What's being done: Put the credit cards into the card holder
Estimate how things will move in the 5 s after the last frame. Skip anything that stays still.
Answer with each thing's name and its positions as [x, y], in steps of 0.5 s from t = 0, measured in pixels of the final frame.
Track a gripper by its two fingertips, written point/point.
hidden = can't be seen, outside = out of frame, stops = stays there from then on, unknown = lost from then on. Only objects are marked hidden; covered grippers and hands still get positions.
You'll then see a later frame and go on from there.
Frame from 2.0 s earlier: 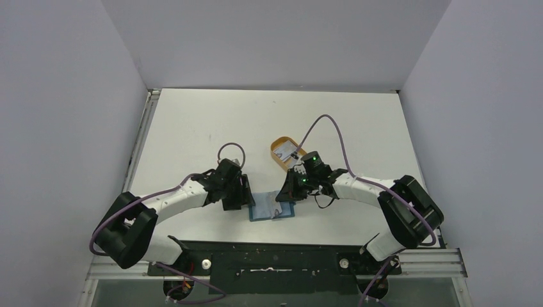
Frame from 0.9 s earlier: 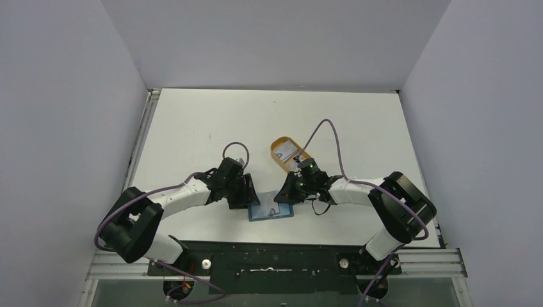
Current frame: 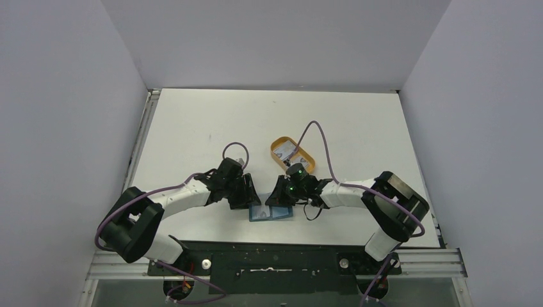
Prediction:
silver credit card: [286, 151] [286, 151] [286, 151] [286, 151] [286, 151] [286, 151] [286, 151] [288, 152] [291, 150] [294, 148] [305, 150]
robot's left gripper: [252, 206]/[261, 203] [252, 206]/[261, 203] [242, 207]/[258, 203] [215, 199]/[238, 195] [210, 206]/[232, 202] [209, 206]/[231, 202] [209, 206]/[231, 202] [209, 206]/[231, 202] [209, 206]/[231, 203] [209, 206]/[230, 203] [208, 201]/[231, 195]
robot's right gripper: [266, 204]/[266, 204] [265, 203]/[271, 204] [275, 190]/[289, 192] [298, 152]/[313, 162] [285, 146]/[296, 157] [283, 147]/[292, 157] [286, 151]/[290, 155] [289, 154]/[290, 156] [292, 154]/[292, 154] [293, 153]/[293, 153] [312, 147]/[312, 147]

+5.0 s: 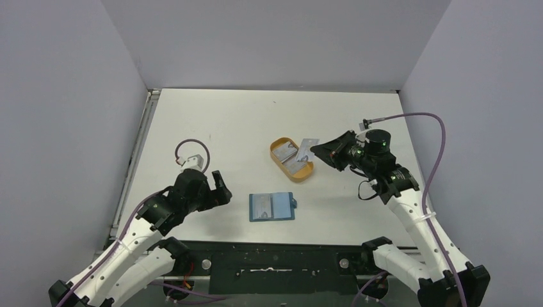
silver credit card: [306, 150] [323, 186] [318, 207] [308, 212] [304, 213] [305, 213] [298, 217] [291, 216] [289, 216] [293, 212] [293, 212]
robot's left gripper: [208, 201]/[231, 195] [234, 202]/[256, 202] [252, 198]/[276, 203] [261, 195]/[285, 201] [259, 194]/[282, 201] [260, 197]/[279, 202] [261, 198]/[274, 203] [259, 200]/[269, 204] stops
robot's right gripper: [312, 149]/[312, 149] [326, 183]/[326, 183] [322, 207]/[322, 207] [306, 212]/[306, 212] [309, 210]/[309, 210] [307, 211]/[307, 211] [297, 217]/[297, 217] [293, 214]/[293, 214] [290, 213]/[290, 213] [294, 211]/[294, 211] [294, 207]/[294, 207]

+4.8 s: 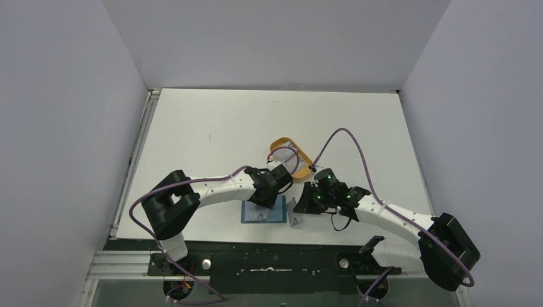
silver credit card: [294, 212] [291, 211] [291, 212] [287, 214] [283, 213] [280, 214] [277, 213] [276, 212] [276, 212] [274, 211] [272, 210]
robot's left gripper: [260, 201]/[267, 203] [260, 200]/[267, 203] [261, 201]/[266, 203] [259, 200]/[268, 203] [251, 198]/[270, 204] [252, 194]/[273, 195] [261, 194]/[280, 194] [263, 196]/[274, 195] [260, 195]/[269, 194] [256, 197]/[258, 197] [246, 199]/[250, 199]
robot's right gripper: [295, 210]/[295, 210] [291, 208]/[291, 208] [291, 210]/[291, 210] [287, 211]/[287, 211] [283, 211]/[283, 211] [280, 211]/[280, 211] [276, 209]/[276, 209] [276, 209]/[276, 209] [275, 209]/[275, 209] stops

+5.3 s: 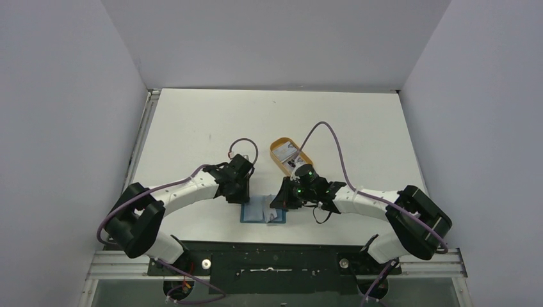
silver credit card: [271, 209] [270, 208] [270, 208] [269, 208] [269, 208] [266, 208] [261, 209] [258, 209] stops
robot's left gripper: [244, 202]/[248, 202] [244, 203]/[247, 203] [244, 203]/[247, 203] [244, 203]/[247, 203] [244, 203]/[247, 203] [244, 203]/[247, 203] [244, 204]/[247, 204] [236, 205]/[247, 204] [234, 211]/[236, 211] [238, 209]/[238, 209] [239, 209]/[239, 209]
robot's right gripper: [271, 206]/[271, 206] [271, 205]/[271, 205] [271, 204]/[271, 204] [271, 206]/[271, 206] [270, 206]/[270, 206] [268, 205]/[268, 205] [262, 207]/[262, 207] [259, 206]/[259, 206] [258, 206]/[258, 206] stops

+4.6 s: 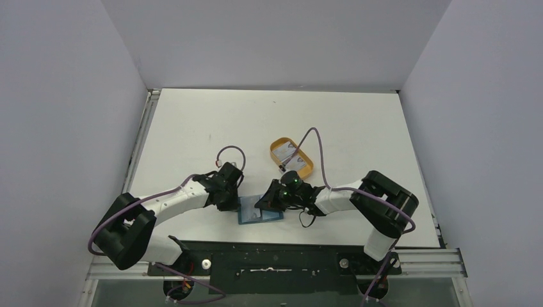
robot's left gripper: [238, 209]/[238, 209] [239, 209]/[239, 209] [240, 209]/[240, 209] [233, 201]/[239, 200] [218, 205]/[234, 202] [217, 207]/[233, 204] stops
robot's right gripper: [256, 206]/[256, 206] [255, 206]/[258, 207] [260, 204]/[271, 207] [289, 163]/[305, 168] [288, 152]/[300, 161] [280, 148]/[290, 158] [283, 150]/[289, 157] [286, 152]/[289, 156] stops

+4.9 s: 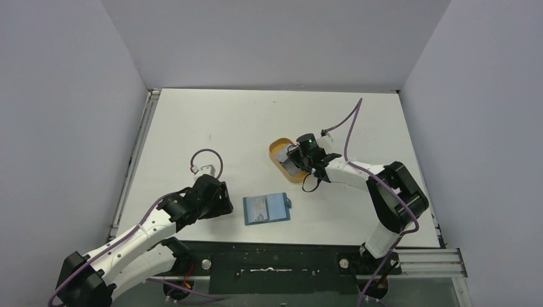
robot's left gripper: [217, 211]/[232, 207] [217, 211]/[232, 207] [217, 211]/[232, 207] [217, 210]/[232, 207] [217, 210]/[232, 207] [218, 211]/[232, 207] [218, 211]/[232, 207] [218, 211]/[233, 207] [218, 211]/[233, 207] [218, 211]/[232, 207] [212, 194]/[229, 190]
robot's right gripper: [288, 154]/[288, 155] [284, 157]/[288, 162] [282, 152]/[290, 162] [284, 154]/[289, 160] [287, 158]/[293, 165] [287, 157]/[293, 164] [290, 161]/[292, 163] [292, 161]/[292, 161] [290, 157]/[290, 157] [292, 152]/[292, 152] [300, 147]/[300, 147]

